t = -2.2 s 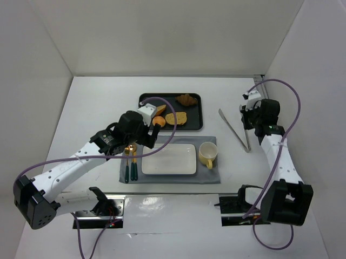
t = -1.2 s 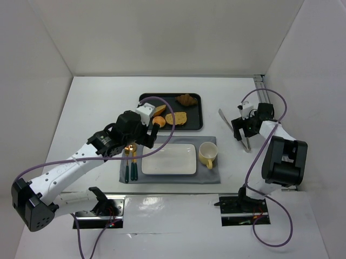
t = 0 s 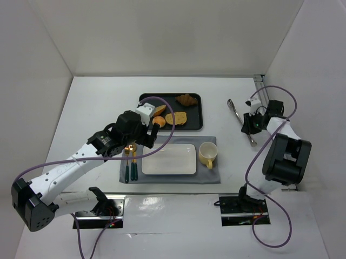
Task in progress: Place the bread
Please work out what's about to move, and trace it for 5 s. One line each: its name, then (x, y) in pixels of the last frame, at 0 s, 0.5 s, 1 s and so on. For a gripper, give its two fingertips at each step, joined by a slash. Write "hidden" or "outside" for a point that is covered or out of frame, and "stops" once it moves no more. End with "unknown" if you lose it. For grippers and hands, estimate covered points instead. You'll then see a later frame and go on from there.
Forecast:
metal tongs: (242, 122) (230, 103) (209, 105) (206, 102) (205, 101) (203, 104) (199, 108) (199, 112) (201, 127) (193, 150) (190, 157)
brown croissant: (187, 100) (187, 100) (187, 100) (187, 100) (187, 100) (186, 100) (185, 100) (182, 105) (177, 122) (169, 151) (168, 163)
robot's left gripper: (139, 128)/(156, 137) (139, 128)/(156, 137) (139, 128)/(156, 137) (139, 128)/(156, 137) (139, 128)/(156, 137) (139, 128)/(156, 137) (139, 128)/(156, 137) (138, 128)/(155, 136) (132, 126)/(150, 133) (128, 123)/(147, 129) (128, 123)/(147, 129)
robot's right gripper: (242, 130)/(245, 129) (234, 110)/(241, 106) (204, 112)/(210, 107) (207, 105)/(214, 100) (204, 107)/(211, 102) (202, 110)/(210, 104) (202, 115)/(206, 111) (203, 110)/(208, 105) (205, 137)/(208, 129) (198, 159)/(198, 151) (198, 163)/(198, 150)

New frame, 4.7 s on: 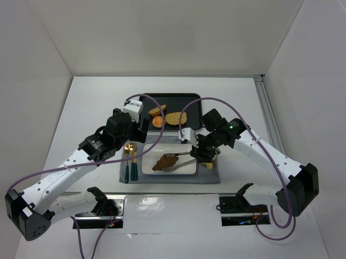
metal tongs: (190, 158) (190, 157) (187, 134) (182, 122) (179, 123) (179, 122) (182, 126) (187, 150) (188, 150) (198, 135) (218, 115)
round orange bun: (158, 122) (158, 122) (158, 122) (158, 122) (158, 122) (158, 119) (158, 125) (161, 153) (156, 153) (153, 152) (152, 153)
robot's right gripper: (198, 162)/(197, 152) (198, 161)/(198, 148) (191, 135)/(194, 124) (185, 129)/(189, 120) (183, 129)/(187, 120) (184, 128)/(187, 122) (186, 127)/(189, 120) (194, 155)/(195, 148) (194, 156)/(194, 146) (193, 151)/(194, 141) (226, 117)/(232, 113)

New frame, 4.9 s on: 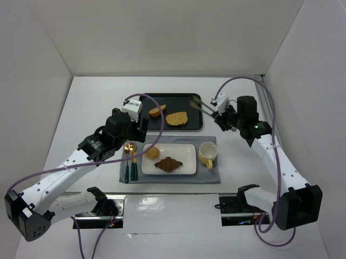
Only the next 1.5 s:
metal tongs: (212, 114) (241, 121) (239, 129) (240, 129)
robot's right gripper: (215, 121)/(220, 115) (239, 128)/(246, 126) (236, 137)/(248, 135) (238, 125)/(254, 121)

